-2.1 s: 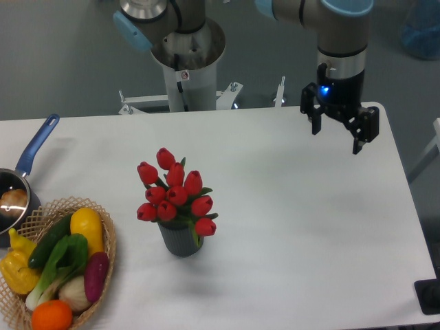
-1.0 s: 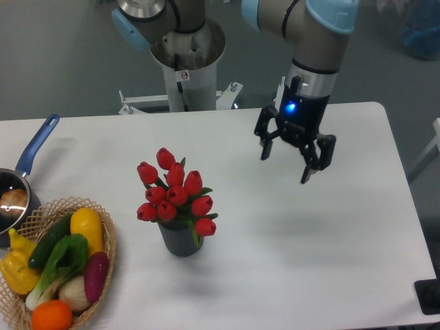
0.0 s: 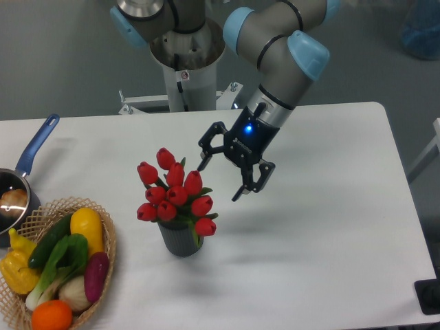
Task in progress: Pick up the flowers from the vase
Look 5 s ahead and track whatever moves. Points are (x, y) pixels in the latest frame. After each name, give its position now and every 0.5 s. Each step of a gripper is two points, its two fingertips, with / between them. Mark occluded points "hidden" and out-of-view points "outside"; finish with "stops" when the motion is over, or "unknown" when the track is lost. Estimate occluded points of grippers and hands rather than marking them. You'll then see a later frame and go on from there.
gripper: (231, 199)/(199, 171) (223, 196)/(192, 168) (211, 199)/(183, 170) (204, 202)/(178, 172) (197, 206)/(172, 175) (196, 209)/(171, 177) (195, 215)/(170, 182) (194, 218)/(169, 185) (192, 222)/(167, 189) (190, 222)/(166, 189) (185, 221)/(164, 191)

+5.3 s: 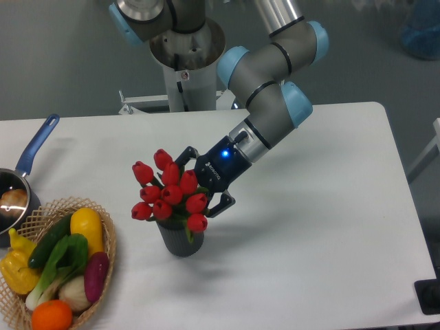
red tulip bouquet: (172, 197) (169, 197) (168, 198) (168, 196) (170, 190) (172, 182) (171, 171) (172, 164) (184, 156) (206, 144) (237, 149)
gripper: (184, 220)/(166, 194) (179, 219)/(164, 197) (178, 217)/(165, 198) (179, 215)/(167, 198) (180, 213)/(168, 196) (182, 206)/(169, 189) (180, 197)/(166, 180) (179, 192)/(164, 174) (184, 187)/(168, 168) (201, 175)/(183, 155) (248, 164)/(226, 145)

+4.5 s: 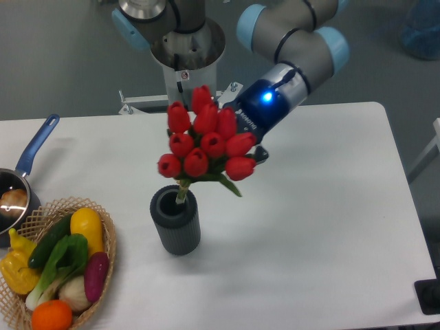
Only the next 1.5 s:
red tulip bouquet: (206, 144) (237, 149) (269, 154) (300, 159)
gripper: (201, 175)/(183, 155) (248, 164)/(226, 145) (264, 164)/(242, 146) (293, 189)/(271, 173)

